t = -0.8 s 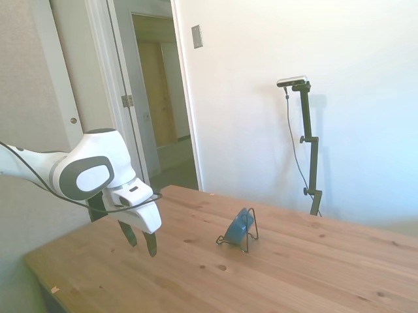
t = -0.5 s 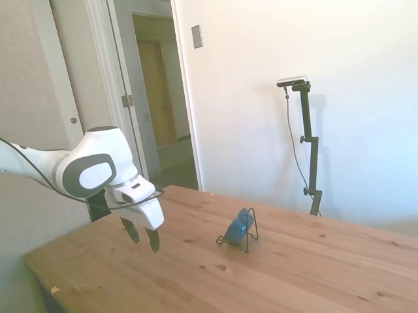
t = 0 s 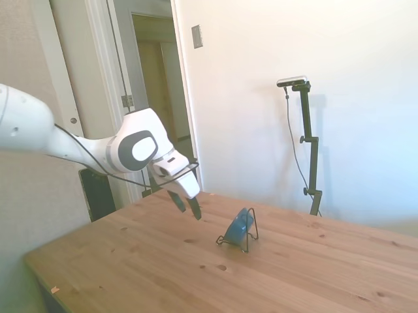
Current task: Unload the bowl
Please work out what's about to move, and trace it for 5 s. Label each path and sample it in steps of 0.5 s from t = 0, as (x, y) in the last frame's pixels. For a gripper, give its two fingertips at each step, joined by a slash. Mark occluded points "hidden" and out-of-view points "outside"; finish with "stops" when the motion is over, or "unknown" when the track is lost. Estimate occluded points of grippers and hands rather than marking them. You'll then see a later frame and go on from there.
blue bowl: (238, 227) (238, 227) (238, 227) (238, 227) (238, 227) (238, 227) (238, 227) (231, 218) (212, 220) (189, 232) (165, 244)
gripper: (199, 216)/(185, 209) (229, 213)/(218, 207) (236, 221)/(226, 215) (243, 230)/(233, 224) (249, 234)/(239, 227) (245, 232)/(239, 228) (241, 231)/(240, 230) (238, 226)/(238, 226) (199, 210)/(199, 210) (166, 236)/(166, 236) (176, 254)/(176, 253)

